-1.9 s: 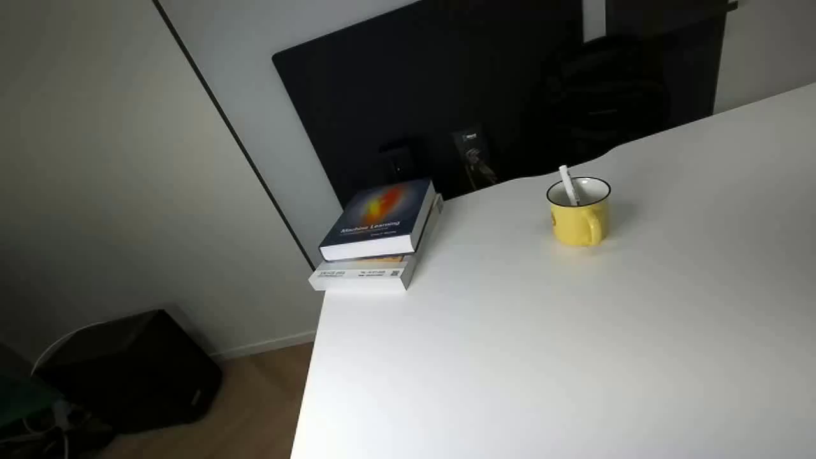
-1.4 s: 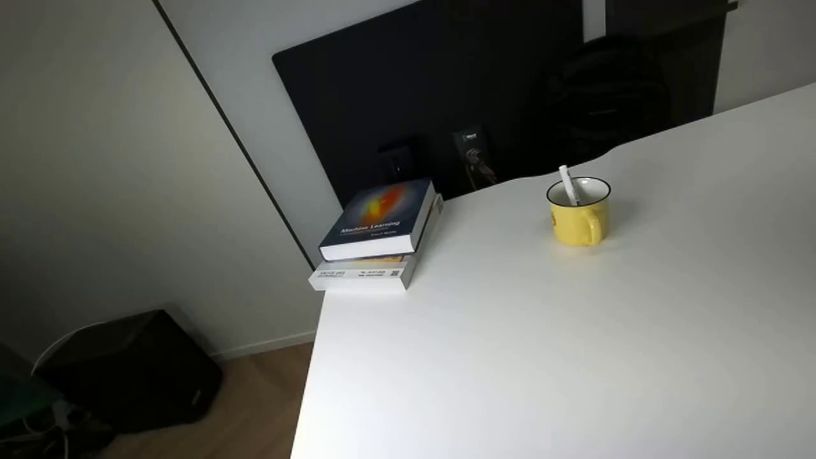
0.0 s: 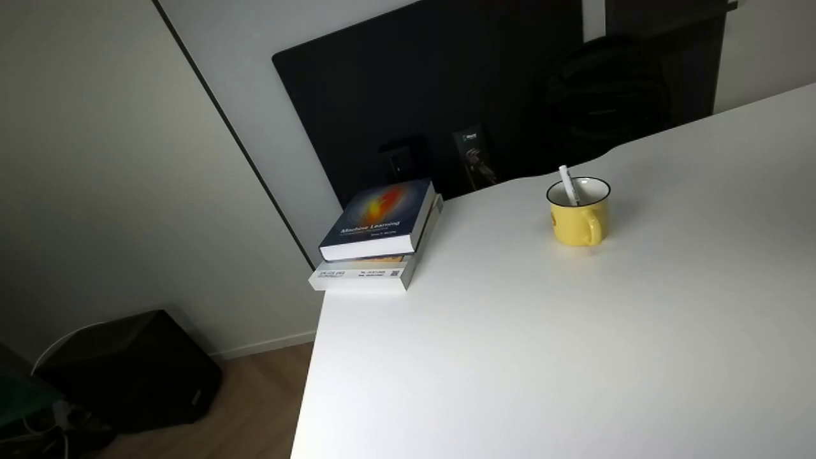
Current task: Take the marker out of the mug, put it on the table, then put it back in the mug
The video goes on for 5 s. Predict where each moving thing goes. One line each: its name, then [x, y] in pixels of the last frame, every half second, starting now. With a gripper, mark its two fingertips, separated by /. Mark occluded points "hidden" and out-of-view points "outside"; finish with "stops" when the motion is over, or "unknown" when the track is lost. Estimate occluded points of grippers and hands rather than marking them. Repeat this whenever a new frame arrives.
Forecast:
gripper: outside outside outside outside/[808, 46] outside/[809, 45] outside/[795, 104] [743, 177]/[720, 172] [660, 184]/[640, 192] [638, 180]/[620, 196] [634, 173]/[618, 192] [622, 160]/[606, 182]

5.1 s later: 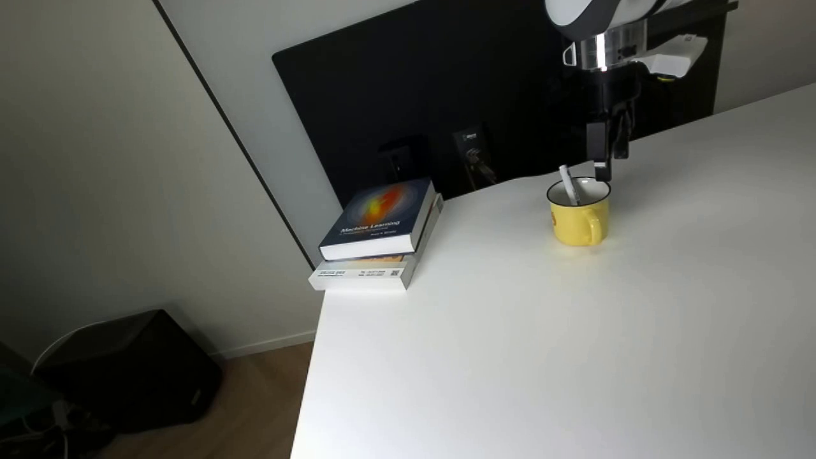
gripper: [620, 159]/[605, 181] [612, 168]/[595, 188] [608, 173]/[588, 191] [609, 171]/[589, 186] [609, 174]/[589, 188] [597, 173]/[581, 190] [575, 177]/[563, 202] [571, 181]/[560, 207] [565, 172]/[555, 199] [564, 170]/[555, 197] [558, 161]/[549, 188]

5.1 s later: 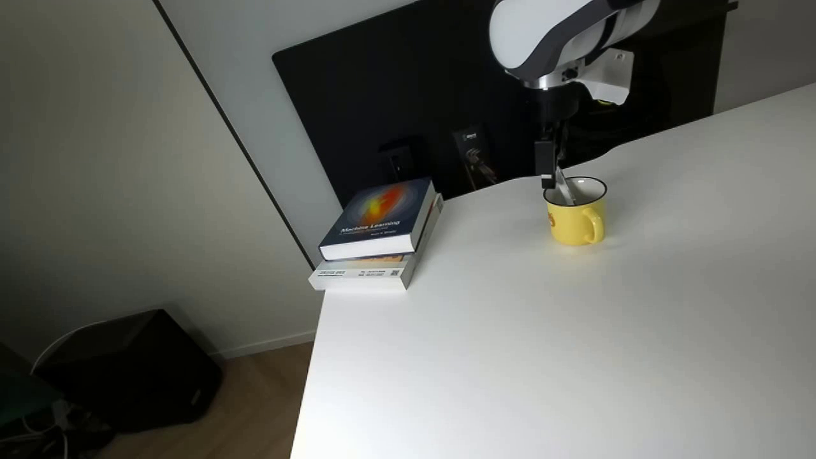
gripper: [558, 160]/[549, 187] [557, 167]/[552, 181] [554, 174]/[553, 175] [551, 169]/[549, 174] [558, 154]/[551, 174] [564, 143]/[551, 172] [566, 144]/[553, 172] [576, 147]/[560, 173] [579, 153]/[559, 176] [579, 155]/[558, 175] [574, 165]/[564, 174]

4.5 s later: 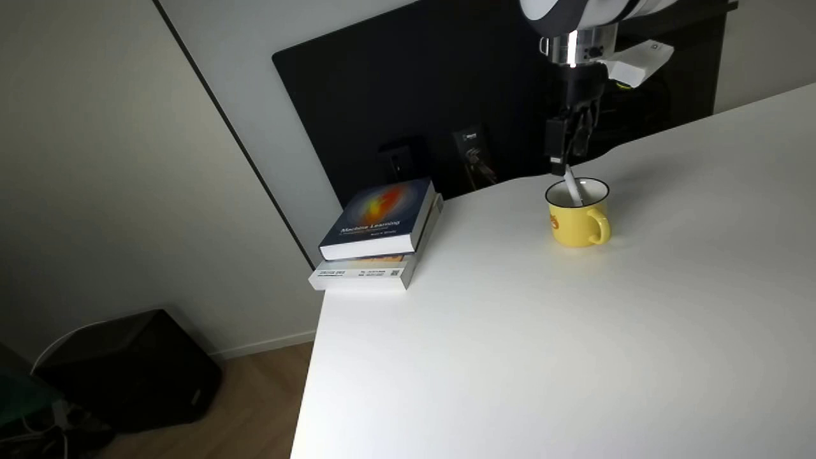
white marker with purple cap: [576, 200] [577, 199] [576, 197] [567, 191] [551, 178] [556, 170] [615, 185] [683, 204] [732, 236] [736, 277] [727, 289]
gripper: [579, 155]/[559, 175] [574, 165]/[564, 174] [565, 168]/[561, 172] [548, 159]/[544, 162] [527, 143]/[523, 147] [527, 137]/[524, 140] [583, 156]/[580, 159] [638, 174]/[635, 177] [685, 201]/[682, 204] [702, 217]/[694, 226] [662, 199]/[647, 225]

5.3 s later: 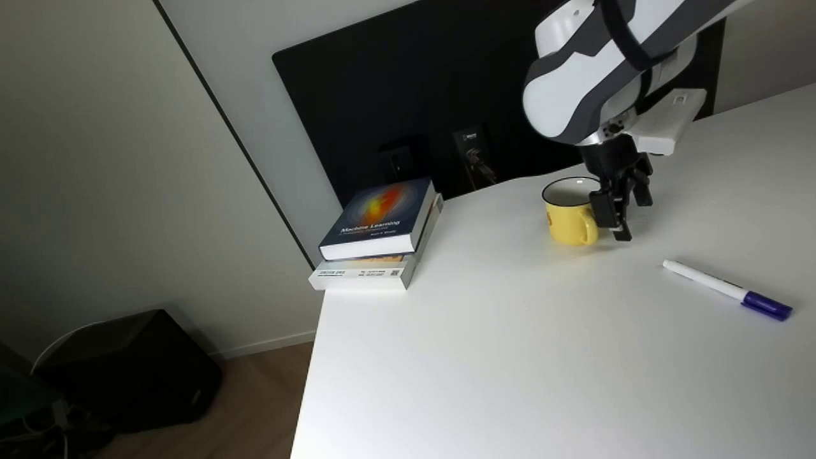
gripper: [644, 206]/[625, 239] [632, 217]/[609, 257] [649, 225]/[617, 267] [733, 220]/[691, 264] outside/[806, 290] outside/[808, 293] outside/[774, 297] [780, 254]/[733, 291] [773, 263]/[726, 298] [770, 274]/[728, 305] [767, 287]/[748, 300]

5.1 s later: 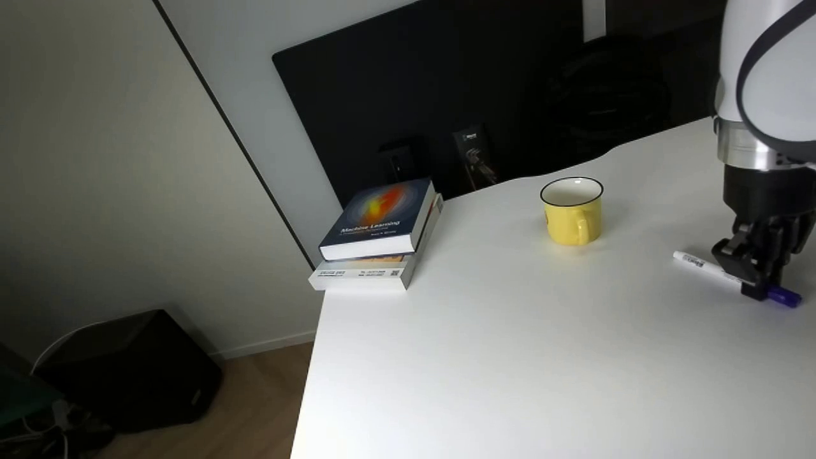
white marker with purple cap: [737, 278] [726, 263] [675, 206] [645, 156] [634, 127] [629, 134] [618, 163] [603, 172] [595, 173] stops
gripper: [767, 287]/[755, 295] [753, 273]/[743, 279] [698, 213]/[688, 218] [665, 162]/[656, 167] [657, 124]/[647, 128] [652, 137]/[642, 139] [638, 175]/[629, 174] [617, 180]/[609, 179] stops

